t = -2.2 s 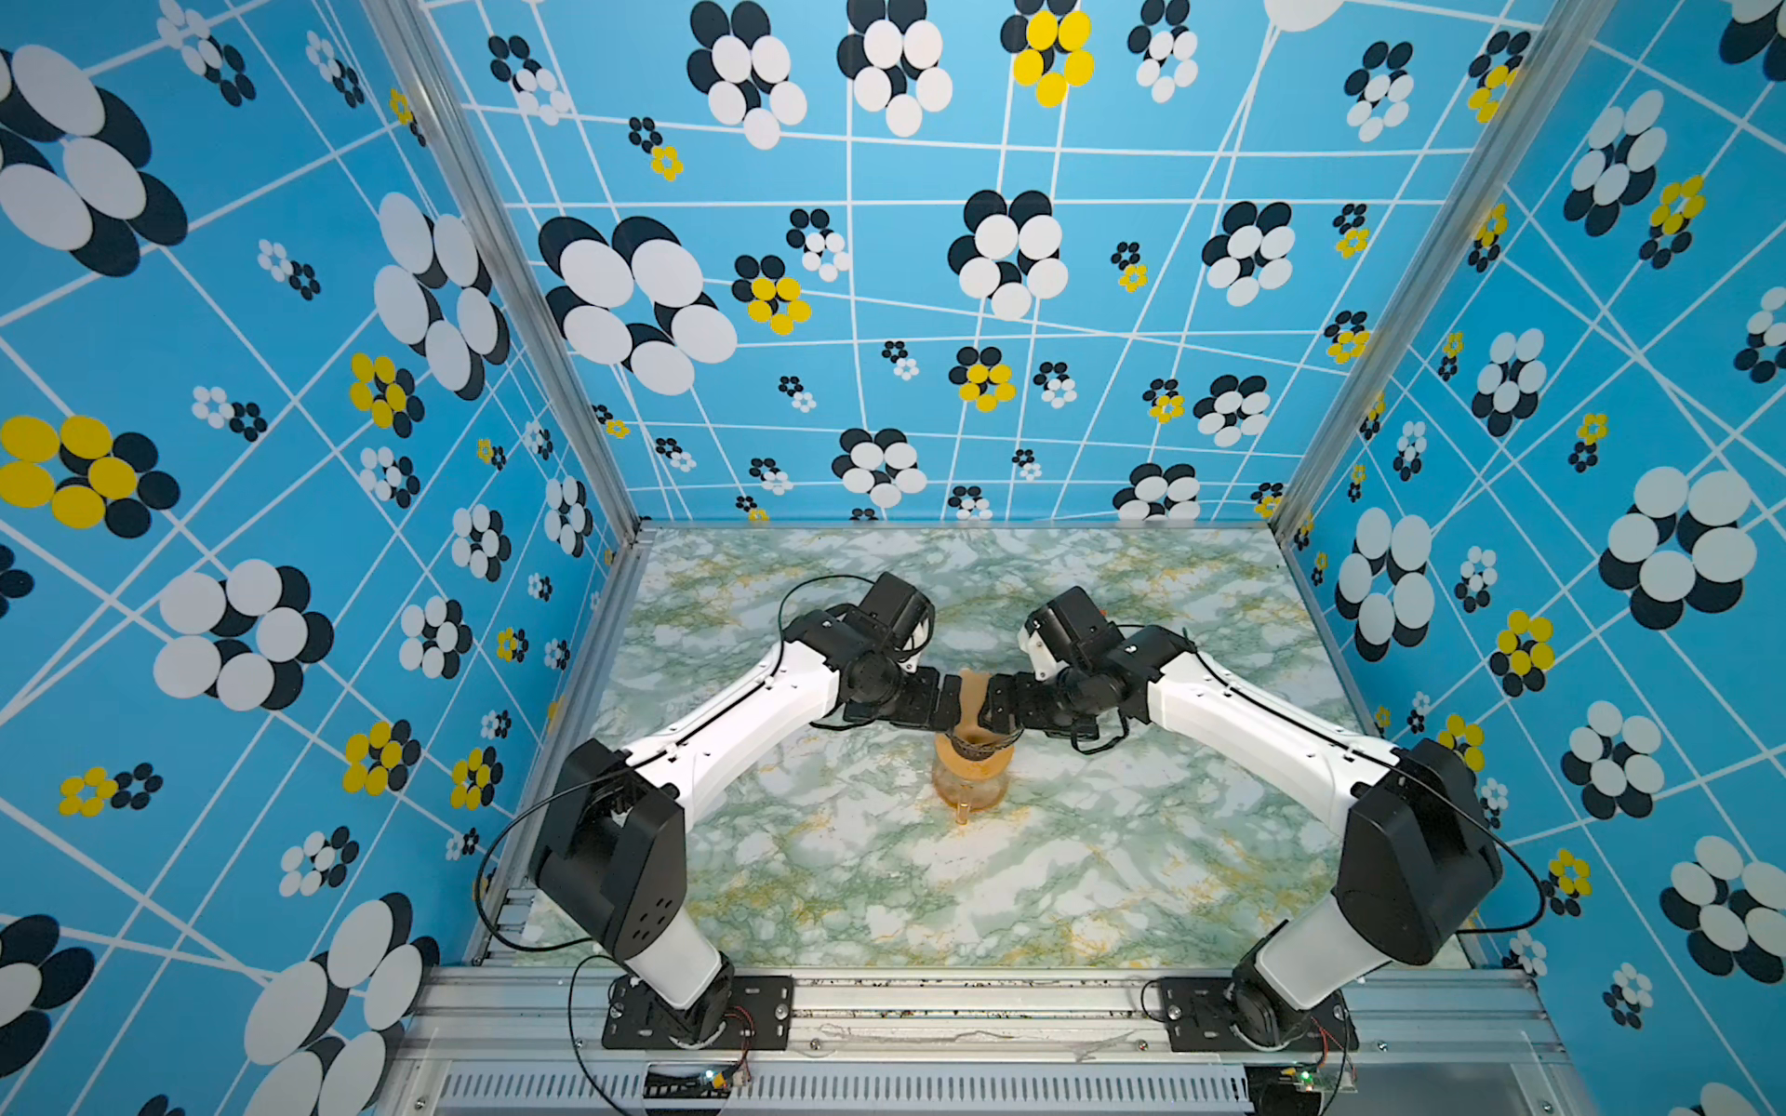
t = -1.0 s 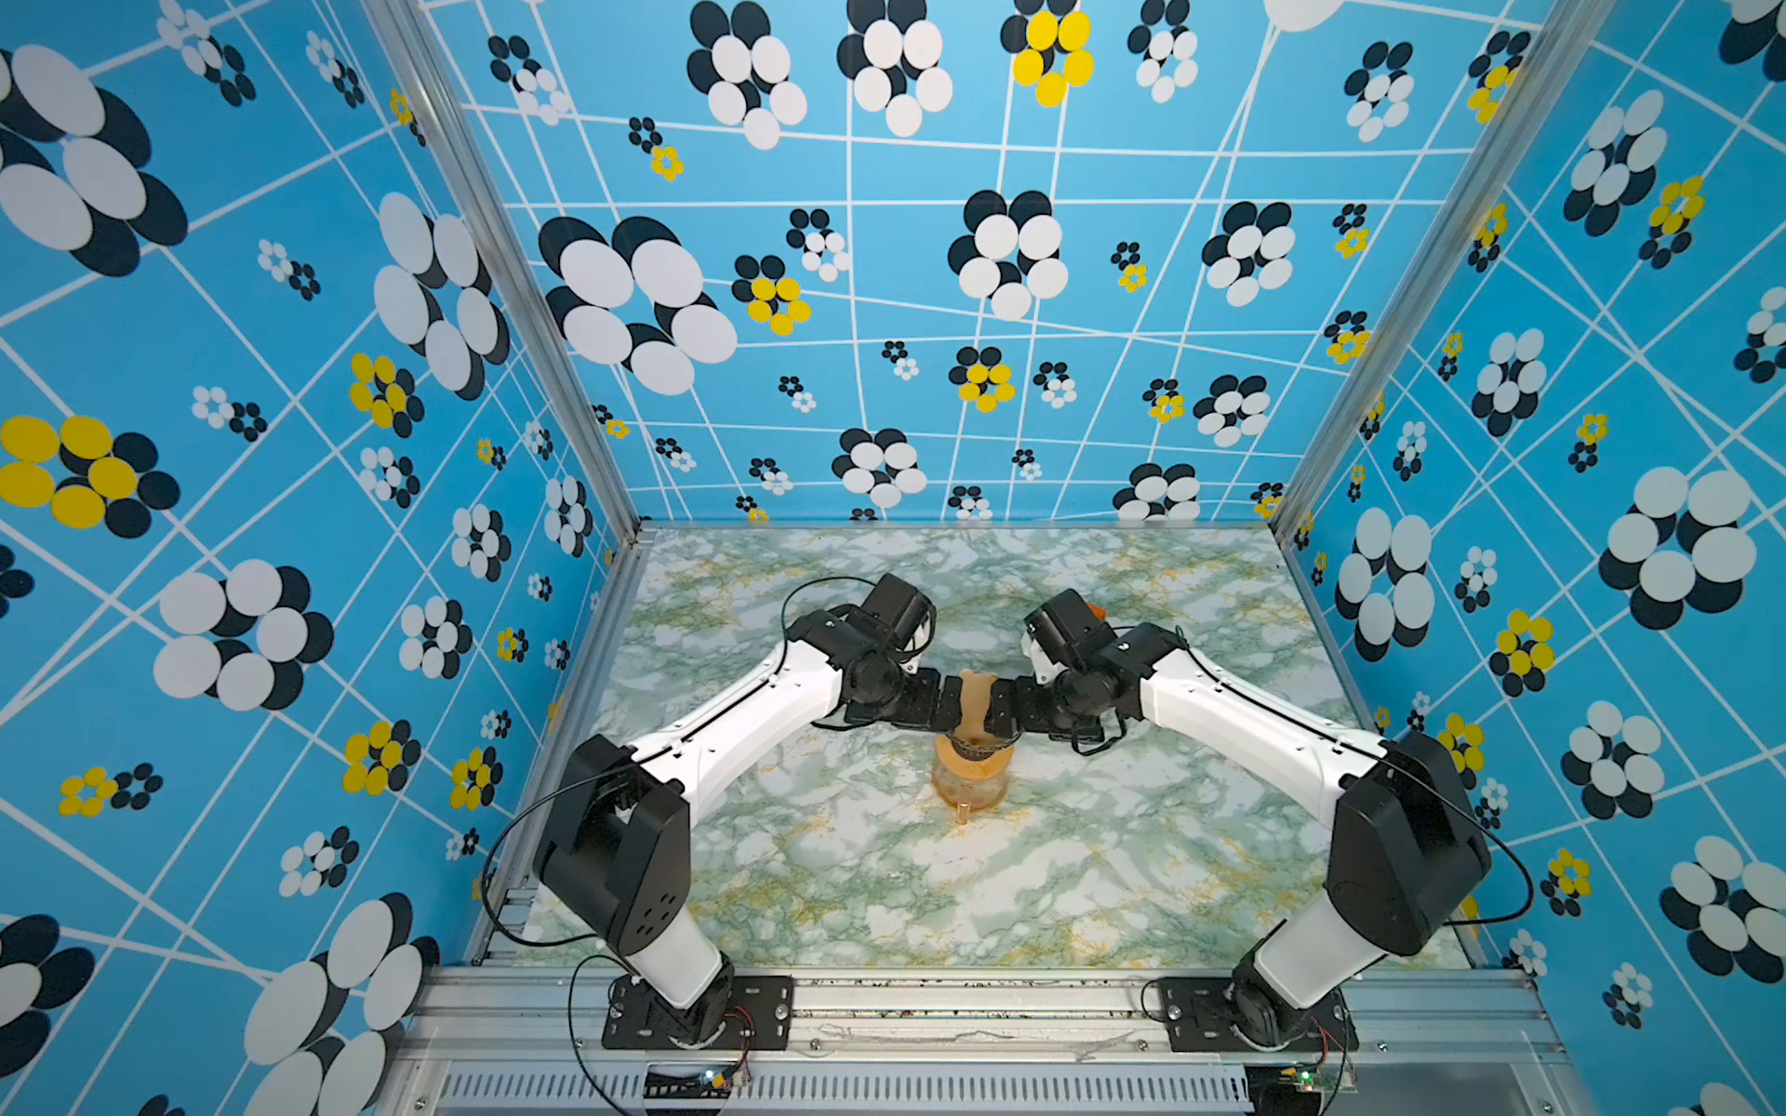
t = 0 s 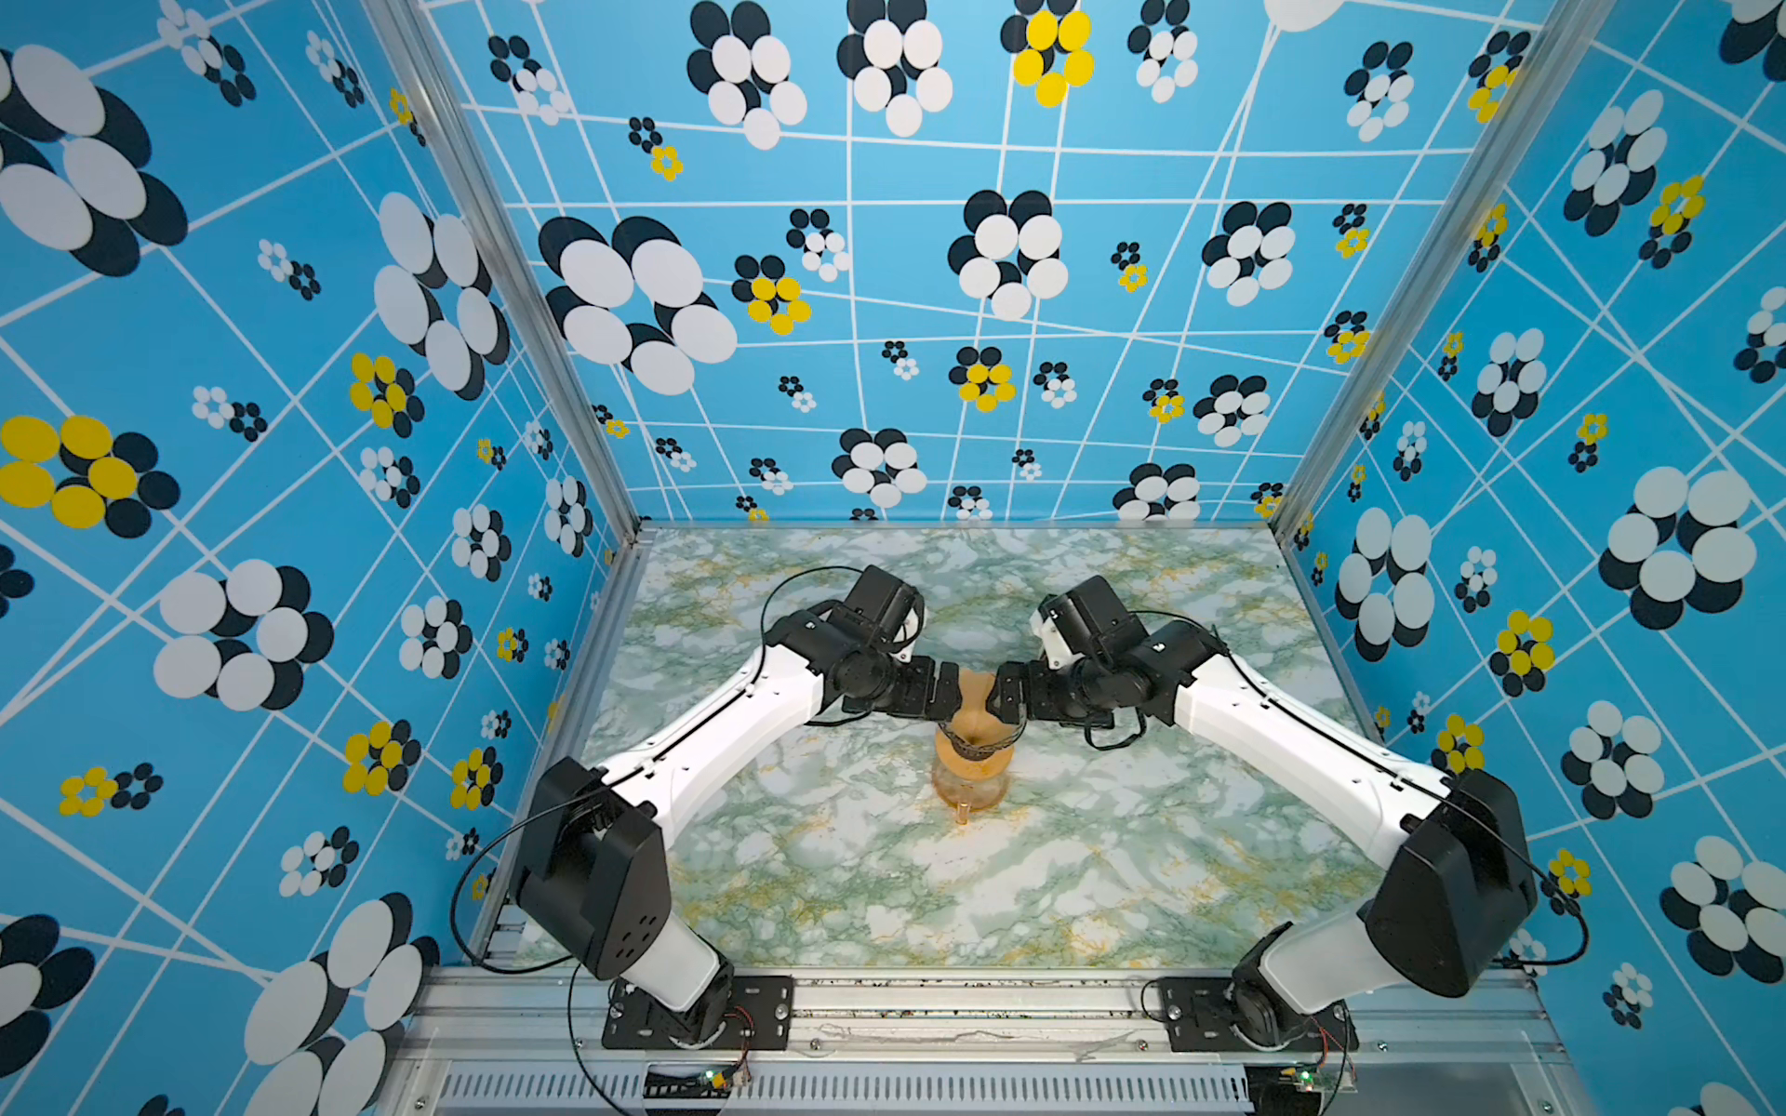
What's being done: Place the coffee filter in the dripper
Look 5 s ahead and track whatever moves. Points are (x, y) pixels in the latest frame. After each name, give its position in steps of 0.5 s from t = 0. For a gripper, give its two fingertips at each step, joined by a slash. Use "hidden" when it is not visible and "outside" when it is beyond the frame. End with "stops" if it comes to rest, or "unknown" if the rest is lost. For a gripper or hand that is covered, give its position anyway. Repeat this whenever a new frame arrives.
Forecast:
robot's left gripper: (893, 698)/(960, 703) (852, 660)/(923, 666) (773, 695)/(846, 694) (707, 706)/(783, 699) (699, 677)/(770, 673) (715, 677)/(782, 678) stops
robot's right gripper: (988, 705)/(1054, 710) (1020, 697)/(1085, 697) (1066, 698)/(1137, 693) (1094, 728)/(1165, 722) (1095, 717)/(1168, 713) (1100, 705)/(1175, 702) (1138, 667)/(1215, 672) (1161, 660)/(1236, 665) (1158, 650)/(1231, 655) (1174, 662)/(1246, 671) (1172, 666)/(1242, 676)

